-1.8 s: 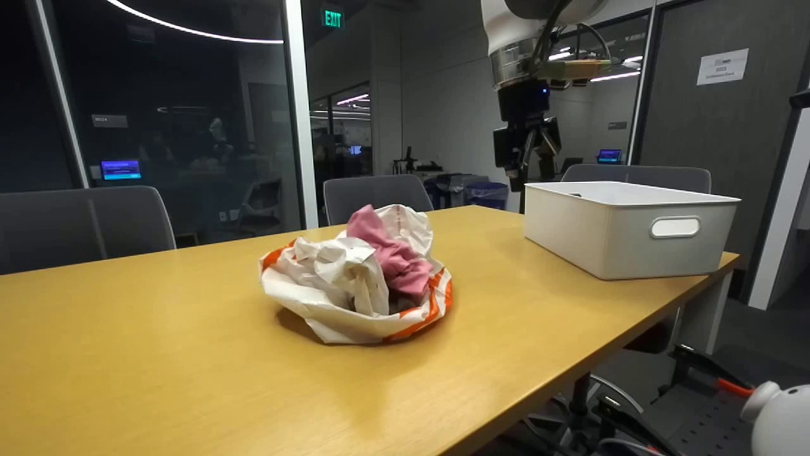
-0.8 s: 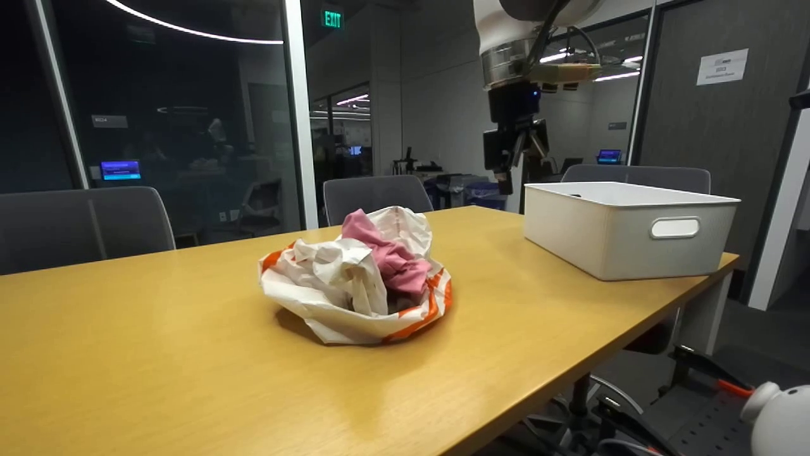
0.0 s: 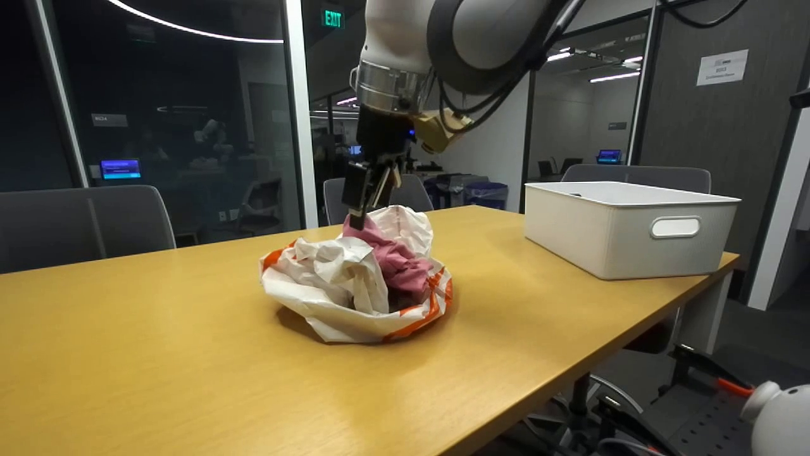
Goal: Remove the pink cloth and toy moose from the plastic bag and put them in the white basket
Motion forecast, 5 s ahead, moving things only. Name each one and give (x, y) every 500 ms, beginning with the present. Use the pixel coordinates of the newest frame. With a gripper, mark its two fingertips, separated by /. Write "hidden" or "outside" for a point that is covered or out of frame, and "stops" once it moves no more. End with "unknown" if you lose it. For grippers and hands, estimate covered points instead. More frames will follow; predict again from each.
pink cloth: (389, 255) (391, 262) (405, 222) (419, 178) (468, 135) (564, 119) (618, 127) hidden hidden hidden hidden
gripper: (382, 204)/(357, 226) (367, 236)/(350, 256) (352, 240)/(347, 246) (391, 165)/(389, 167) (472, 89)/(470, 91) (569, 76)/(566, 79) (651, 102)/(647, 106) (666, 132)/(645, 151) (594, 116)/(555, 141) (469, 141)/(430, 162) (383, 195)/(352, 220)

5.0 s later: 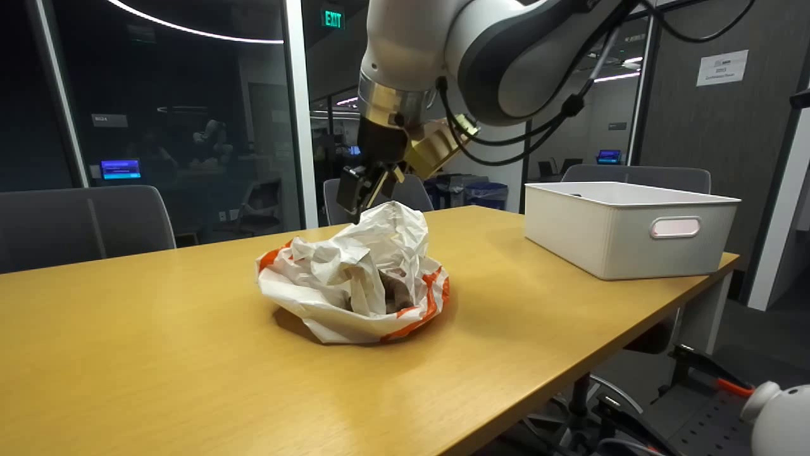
brown toy moose: (378, 291) (378, 291) (378, 291) (379, 291) (382, 289) (383, 277) (386, 226) (415, 165) (479, 147) (548, 136) (611, 177)
white and orange plastic bag: (356, 276) (356, 276) (356, 277) (357, 278) (358, 281) (357, 277) (357, 261) (368, 241) (386, 233) (399, 227) (399, 227)
gripper: (383, 195)/(352, 220) (365, 238)/(350, 265) (345, 261)/(341, 289) (359, 254)/(365, 283) (354, 270)/(362, 293) (357, 273)/(359, 279) (364, 216)/(365, 219) (398, 142)/(399, 145) (460, 144)/(460, 146) (541, 121)/(540, 123) (606, 142)/(605, 145)

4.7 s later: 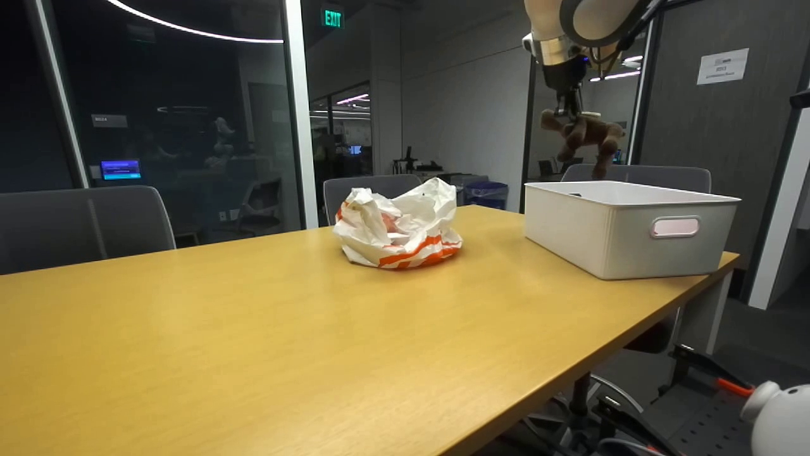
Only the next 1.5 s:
brown toy moose: (585, 137) (633, 212) hidden hidden
gripper: (574, 126)/(573, 129) (620, 151)/(616, 161) (610, 147)/(591, 172) (567, 111)/(541, 126)

